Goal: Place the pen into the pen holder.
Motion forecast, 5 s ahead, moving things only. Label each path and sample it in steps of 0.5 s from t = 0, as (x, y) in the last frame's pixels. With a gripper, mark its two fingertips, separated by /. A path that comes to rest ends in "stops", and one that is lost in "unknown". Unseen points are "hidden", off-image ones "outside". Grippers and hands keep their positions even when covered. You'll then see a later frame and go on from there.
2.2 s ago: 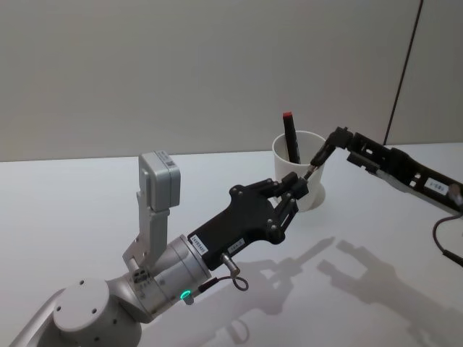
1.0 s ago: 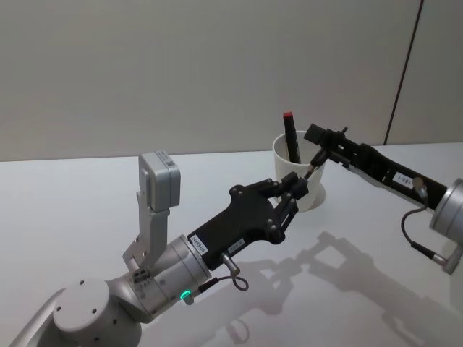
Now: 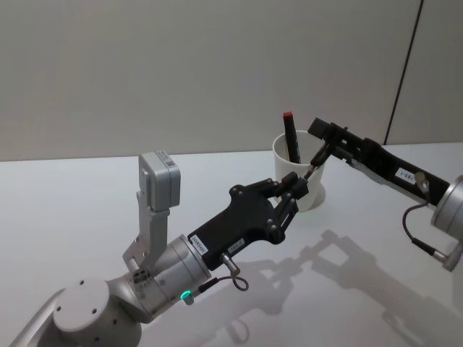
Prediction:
black pen: (312, 171) (312, 171) (312, 171) (312, 171) (312, 170) (311, 169) (310, 169) (320, 167) (331, 164) (341, 162) (346, 135)
left gripper: (294, 176)/(304, 184) (294, 176)/(304, 184) (294, 176)/(304, 184) (294, 176)/(304, 184) (294, 176)/(304, 184) (294, 176)/(304, 184) (293, 173)/(307, 186) (289, 171)/(312, 190) (285, 168)/(317, 193) (281, 166)/(322, 197) (281, 166)/(322, 197)
right gripper: (311, 126)/(326, 146) (310, 126)/(326, 146) (310, 126)/(325, 146) (310, 127)/(325, 145) (315, 131)/(323, 143) (318, 134)/(322, 140) (318, 134)/(322, 140) (330, 131)/(334, 137) (342, 128)/(346, 134) (354, 125)/(358, 131) (358, 100)/(362, 103)

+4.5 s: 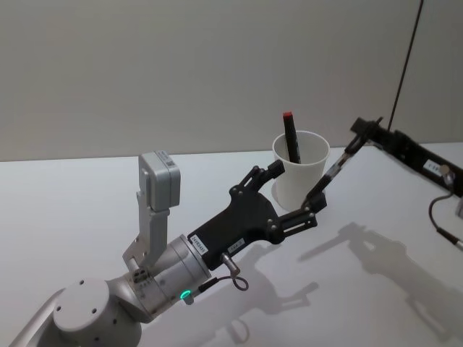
black pen: (341, 162) (346, 135) (351, 108) (355, 81) (345, 88) (335, 96) (324, 108) (312, 123) (300, 144) (289, 167) (288, 169)
white cup pen holder: (300, 171) (300, 171) (300, 171) (300, 171) (300, 171) (300, 171) (297, 169) (293, 167) stops
right gripper: (354, 125)/(358, 131) (358, 100)/(362, 103) (361, 74)/(366, 75) (365, 49)/(370, 47) (352, 59)/(358, 57) (339, 70)/(345, 67) (325, 83)/(332, 80) (310, 97)/(317, 95) (296, 108)/(313, 103) (284, 109)/(322, 98) (304, 92)/(348, 82)

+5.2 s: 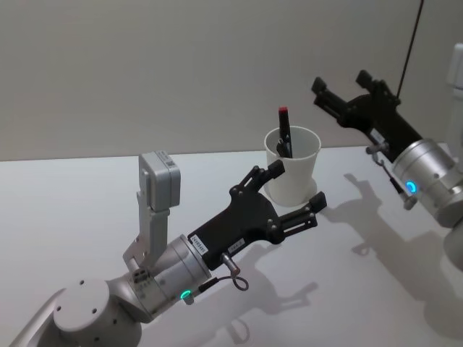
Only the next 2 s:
left gripper: (281, 166)/(322, 197) (261, 156)/(304, 186) (241, 147)/(286, 174) (213, 132)/(261, 157) (194, 121)/(244, 146)
right gripper: (317, 82)/(362, 74) (327, 105)/(374, 95) (337, 127)/(386, 116) (351, 151)/(401, 137) (357, 161)/(408, 146)

